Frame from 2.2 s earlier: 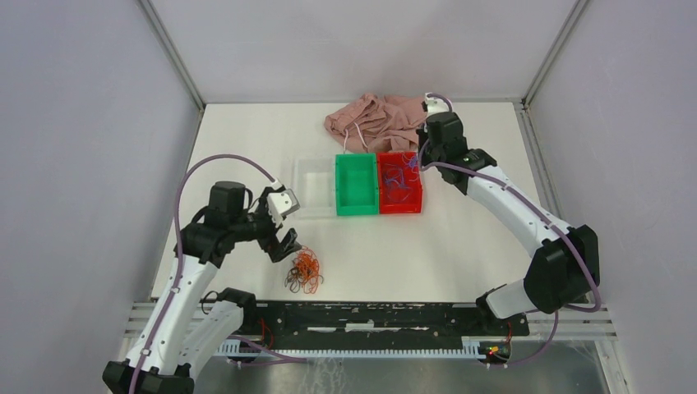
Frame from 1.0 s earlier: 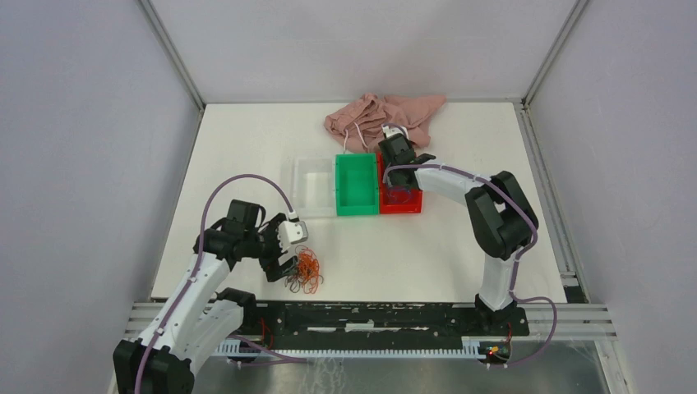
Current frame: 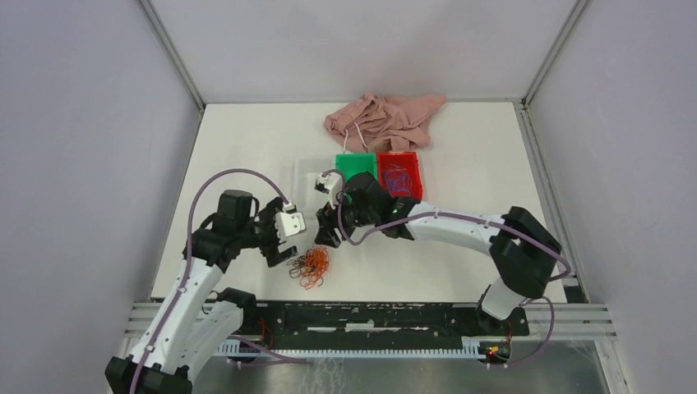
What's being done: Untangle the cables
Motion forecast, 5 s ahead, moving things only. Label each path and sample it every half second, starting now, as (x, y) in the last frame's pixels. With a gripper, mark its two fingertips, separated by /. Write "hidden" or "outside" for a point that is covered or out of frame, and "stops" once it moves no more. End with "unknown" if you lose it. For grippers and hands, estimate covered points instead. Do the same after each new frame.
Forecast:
orange cable: (314, 264) (313, 266) (313, 267) (313, 268) (309, 264) (307, 254) (307, 250) (307, 247) (306, 246) (302, 230) (296, 227)
orange cable: (314, 269) (313, 270) (313, 271) (312, 272) (308, 267) (305, 258) (306, 254) (308, 252) (307, 251) (304, 237) (296, 234)
black cable bundle: (304, 268) (303, 269) (303, 269) (303, 269) (302, 265) (302, 258) (303, 254) (307, 252) (306, 251) (304, 238) (297, 234)
robot's left gripper: (289, 220)/(297, 252) (288, 230)/(294, 262) (288, 230)/(295, 263) (287, 228)/(294, 262) (285, 229)/(293, 263) (292, 228)/(297, 246) (295, 223)/(298, 232) (296, 224)/(296, 224) (296, 225)/(296, 225) (293, 210)/(293, 210) (293, 207)/(293, 207)
robot's right gripper: (316, 239)/(326, 226) (313, 255)/(319, 242) (313, 253)/(313, 234) (311, 261)/(309, 247) (306, 250)/(306, 250) (299, 233)/(299, 233) (297, 227)/(297, 227) (299, 227)/(299, 227) (300, 227)/(300, 226) (301, 227)/(306, 215) (286, 217)/(288, 213)

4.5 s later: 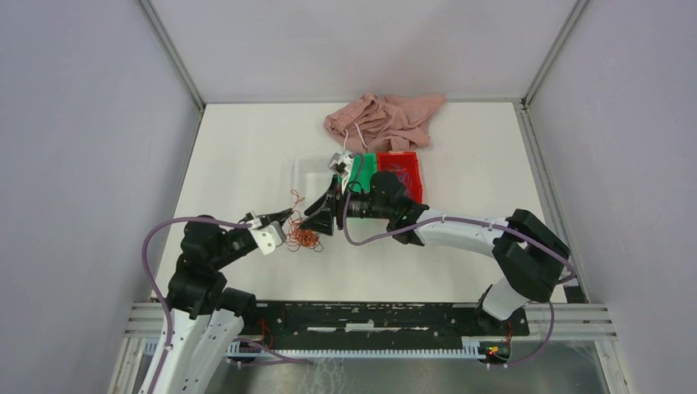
orange cable: (302, 229) (295, 226) (299, 219) (274, 194) (247, 168) (228, 152) (220, 152) (224, 154) (232, 158) (240, 182) (295, 215)
orange cable: (304, 236) (295, 234) (309, 248) (308, 249) (307, 249) (308, 247) (313, 241) (314, 246) (314, 253) (314, 246) (311, 232)
black cable bundle: (304, 237) (296, 234) (309, 254) (309, 255) (309, 256) (311, 254) (315, 245) (315, 249) (315, 255) (313, 251) (309, 234)
robot's left gripper: (293, 210)/(293, 210) (293, 206)/(293, 206) (284, 183)/(284, 183) (256, 127)/(256, 127) (187, 61)/(187, 61) outside outside (172, 29)/(172, 29) (177, 41)/(177, 41) (190, 66)/(190, 66) (271, 182)/(274, 183)
robot's right gripper: (300, 226)/(304, 214) (286, 217)/(288, 213) (296, 231)/(300, 226) (298, 239)/(304, 233) (299, 245)/(305, 239) (303, 246)/(310, 240) (312, 251)/(323, 242) (301, 238)/(310, 217) (282, 232)/(290, 212) (287, 209)/(287, 209) (304, 209)/(304, 209)

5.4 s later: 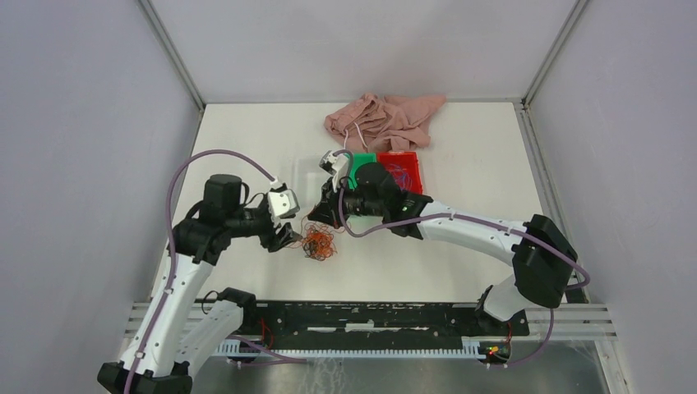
orange cable: (315, 238) (314, 237) (316, 245) (315, 245) (307, 248) (299, 229) (292, 208) (283, 180) (275, 149) (283, 145) (288, 153)
orange cable: (318, 243) (319, 244) (318, 248) (318, 248) (312, 260) (308, 250) (310, 250) (313, 257) (315, 260) (325, 255) (325, 255)
black cable bundle: (316, 246) (316, 247) (316, 249) (316, 249) (311, 262) (307, 256) (312, 257) stops
robot's left gripper: (295, 215)/(302, 236) (289, 203)/(296, 221) (301, 206)/(309, 231) (300, 215)/(303, 225) (297, 206)/(297, 206) (295, 187)/(295, 187) (290, 160)/(290, 160) (253, 105)/(253, 105) (247, 74)/(247, 74) (261, 82)/(261, 82) (273, 75)/(273, 75)
robot's right gripper: (309, 216)/(309, 216) (312, 220)/(312, 220) (307, 229)/(307, 229) (306, 231)/(306, 231) (290, 229)/(294, 225) (275, 226)/(277, 223) (280, 226)/(281, 224) (300, 245)/(302, 243) (297, 240)/(303, 235) (299, 185)/(304, 183) (310, 201)/(318, 199)

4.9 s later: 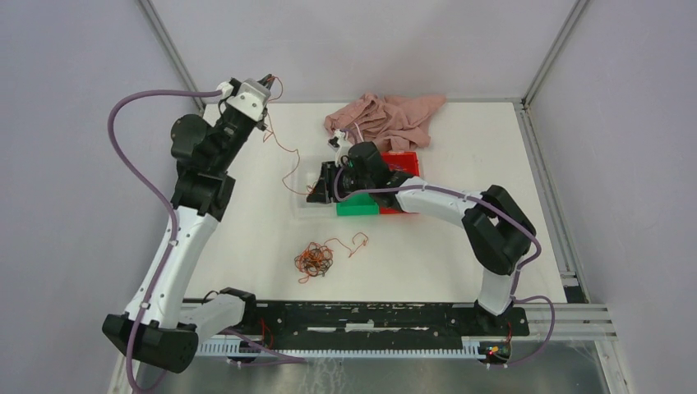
orange cable: (288, 153) (294, 152) (306, 158) (315, 172) (320, 185) stops
robot's left gripper: (273, 75)/(273, 75) (276, 76)/(276, 76) (292, 90)/(292, 90) (316, 123)/(316, 123) (319, 150)/(319, 150) (318, 164)/(319, 164) (312, 159)/(326, 173) (303, 166)/(318, 188) (294, 173)/(309, 199) (291, 153)/(308, 181) (294, 166)/(309, 194)
robot's right gripper: (308, 198)/(316, 197) (326, 207)/(338, 205) (347, 198)/(359, 196) (362, 190)/(376, 188) (365, 189)/(378, 187) (368, 191)/(380, 189) (370, 192)/(382, 190) (352, 205)/(366, 200) (337, 243)/(347, 232) (344, 242)/(344, 242) (332, 205)/(332, 205)

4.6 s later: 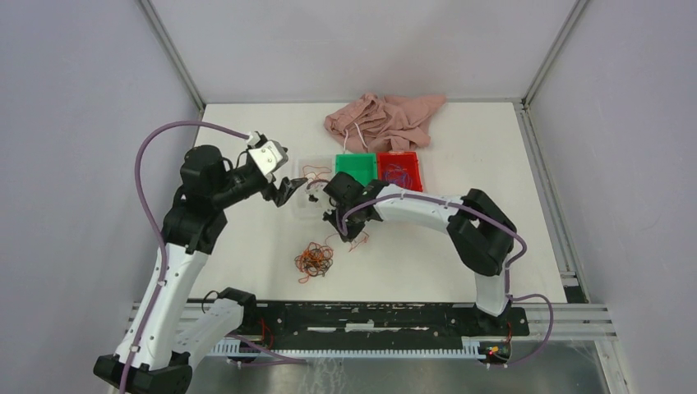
orange cable: (325, 255) (323, 242) (321, 242) (321, 239) (318, 232) (315, 231) (313, 224) (312, 223) (312, 214) (309, 201) (305, 185)
black cable bundle: (315, 259) (317, 251) (317, 250) (317, 250) (317, 252) (316, 254) (314, 253) (313, 254) (314, 250) (314, 243) (312, 238)
robot's left gripper: (288, 150)/(307, 178) (300, 178)/(313, 207) (308, 196)/(314, 216) (311, 204)/(311, 204) (307, 186)/(307, 186) (309, 179)/(309, 179) (302, 176)/(302, 176) (302, 174)/(302, 174) (304, 161)/(304, 161) (300, 150)/(300, 150) (295, 131)/(295, 131)
robot's right gripper: (344, 238)/(344, 238) (326, 205)/(326, 205) (311, 201)/(311, 201) (306, 203)/(307, 201) (327, 212)/(336, 196) (310, 229)/(315, 209) (321, 213)/(327, 195) (341, 203)/(347, 186) (324, 228)/(325, 208) (304, 220)/(310, 209) (299, 222)/(304, 215)

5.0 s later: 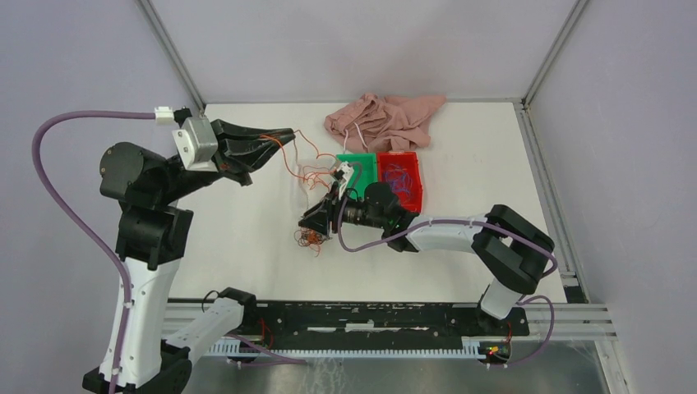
orange cable: (305, 184) (298, 159) (264, 130) (292, 138) (302, 156) (308, 154) (313, 162) (310, 179) (311, 188) stops
black cable bundle: (311, 237) (308, 259) (312, 255) stops
robot's left gripper: (295, 130)/(295, 130) (279, 94)/(279, 94) (245, 58)/(245, 58) (294, 110)/(294, 110) (299, 109)/(299, 109) (305, 110)/(305, 110) (310, 111)/(310, 111) (307, 144)/(307, 144) (314, 154)/(314, 154) (320, 142)/(320, 142) (309, 155)/(319, 168)
robot's right gripper: (299, 223)/(304, 215) (299, 228)/(303, 224) (306, 234)/(314, 226) (320, 190)/(330, 182) (351, 185)/(363, 181) (360, 189)/(373, 185) (363, 188)/(375, 185) (366, 191)/(377, 188) (366, 190)/(378, 187) (370, 186)/(381, 184) (372, 187)/(383, 185)

